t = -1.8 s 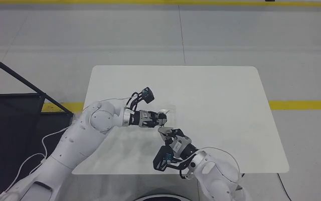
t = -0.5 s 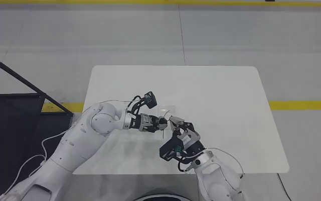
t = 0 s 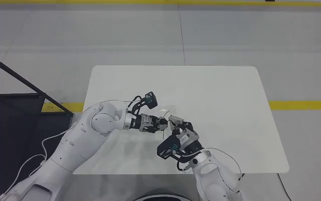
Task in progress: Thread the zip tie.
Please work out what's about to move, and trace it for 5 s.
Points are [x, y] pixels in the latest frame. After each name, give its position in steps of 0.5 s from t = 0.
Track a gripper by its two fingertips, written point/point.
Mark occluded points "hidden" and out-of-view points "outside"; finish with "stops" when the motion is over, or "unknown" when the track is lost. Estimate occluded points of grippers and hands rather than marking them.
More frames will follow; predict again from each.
robot's right gripper: [169, 117]/[169, 117] [171, 115]/[172, 115] [168, 118]/[168, 118] [169, 118]/[170, 118] [167, 119]/[167, 119] [161, 127]/[161, 126] [159, 133]/[159, 133] [155, 138]/[155, 137] [155, 139]/[155, 139] [156, 138]/[156, 138] [159, 136]/[159, 136]

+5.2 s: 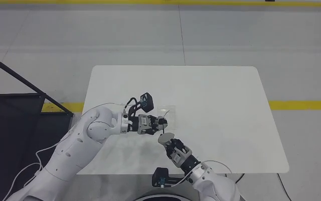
black zip tie: [163, 127] [164, 126] [164, 127] [165, 128] [165, 128] [165, 128] [165, 130] [165, 133] stops
robot's left gripper: [168, 125]/[168, 125] [168, 125]/[168, 125] [168, 126]/[168, 126] [168, 126]/[168, 127] [169, 127]/[169, 127] [168, 127]/[168, 127] [168, 129]/[168, 129] [169, 132]/[169, 132] stops
robot's right gripper: [160, 136]/[160, 136] [163, 134]/[163, 134] [165, 131]/[165, 130] [169, 127]/[169, 127] [168, 127]/[168, 127] [164, 128]/[164, 128] [168, 125]/[168, 125] [168, 126]/[168, 126] [168, 125]/[168, 125] [163, 128]/[163, 128] [162, 129]/[166, 125]

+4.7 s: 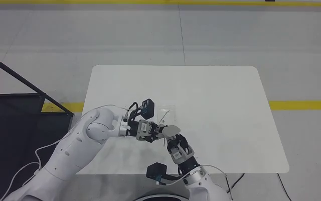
black zip tie: [164, 135] [163, 133] [162, 131] [161, 129] stops
robot's left gripper: [169, 134]/[169, 134] [168, 132]/[168, 132] [168, 129]/[168, 130] [167, 126]/[167, 126] stops
robot's right gripper: [165, 127]/[165, 127] [162, 129]/[166, 126] [160, 131]/[167, 125] [161, 131]/[167, 125] [161, 131]/[167, 125] [159, 133]/[165, 127] [157, 134]/[161, 128] [158, 132]/[158, 132] stops

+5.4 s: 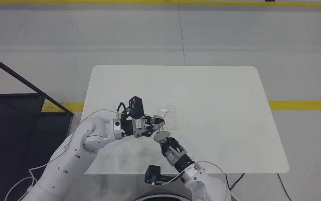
black zip tie: [160, 127] [161, 128] [162, 128] [162, 128] [161, 126] [158, 121] [156, 118] [157, 117] [158, 116] [159, 115] [160, 114]
robot's left gripper: [165, 122]/[166, 122] [166, 123]/[166, 124] [167, 125]/[167, 125] [167, 126]/[167, 126] [166, 122]/[166, 123] [163, 116]/[163, 116] [160, 113]/[160, 113] stops
robot's right gripper: [156, 134]/[156, 134] [159, 131]/[159, 130] [160, 129]/[160, 129] [160, 128]/[161, 128] [160, 129]/[162, 127] [157, 139]/[173, 122] [169, 141]/[195, 116] [158, 143]/[181, 117] [157, 130]/[171, 119] [155, 125]/[165, 117] [160, 120]/[161, 119]

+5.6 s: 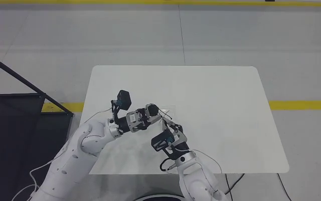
black zip tie: [161, 113] [166, 112] [168, 114] [167, 118] [167, 121] [166, 120] [166, 120] [167, 119] [170, 119] [175, 121] [180, 122]
robot's left gripper: [157, 106]/[162, 118] [145, 104]/[152, 127] [146, 107]/[141, 123] [151, 109]/[144, 120] [155, 116]/[147, 119] [157, 117]/[154, 118] [156, 117]/[156, 117] [158, 119]/[157, 119] [158, 121]/[158, 121] [160, 124]/[160, 124] [162, 127]/[162, 127]
robot's right gripper: [162, 118]/[163, 118] [166, 118]/[166, 117] [170, 122]/[170, 122] [168, 124]/[168, 124] [170, 125]/[170, 125] [169, 126]/[169, 126] [168, 126]/[168, 126] [176, 122]/[176, 122] [183, 120]/[183, 120] [192, 118]/[192, 118] [198, 117]/[198, 117]

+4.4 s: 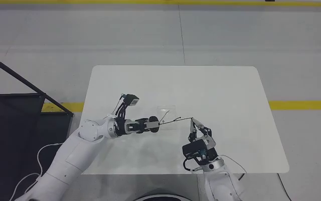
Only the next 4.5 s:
black zip tie: [174, 121] [180, 122] [181, 122] [176, 113] [171, 123] [167, 132] [165, 128] [163, 124] [166, 134] [167, 137]
robot's left gripper: [160, 123]/[160, 123] [162, 127]/[162, 127] [162, 128]/[162, 128] [162, 123]/[157, 126] [143, 111]/[129, 116] [140, 110]/[126, 115] stops
robot's right gripper: [190, 118]/[191, 118] [197, 117]/[197, 117] [198, 118]/[198, 117] [187, 119]/[188, 119] [183, 131]/[184, 130] [182, 135]/[182, 135] [173, 131]/[174, 130] [173, 127]/[173, 127] [175, 129]/[179, 124] [175, 132]/[181, 123]

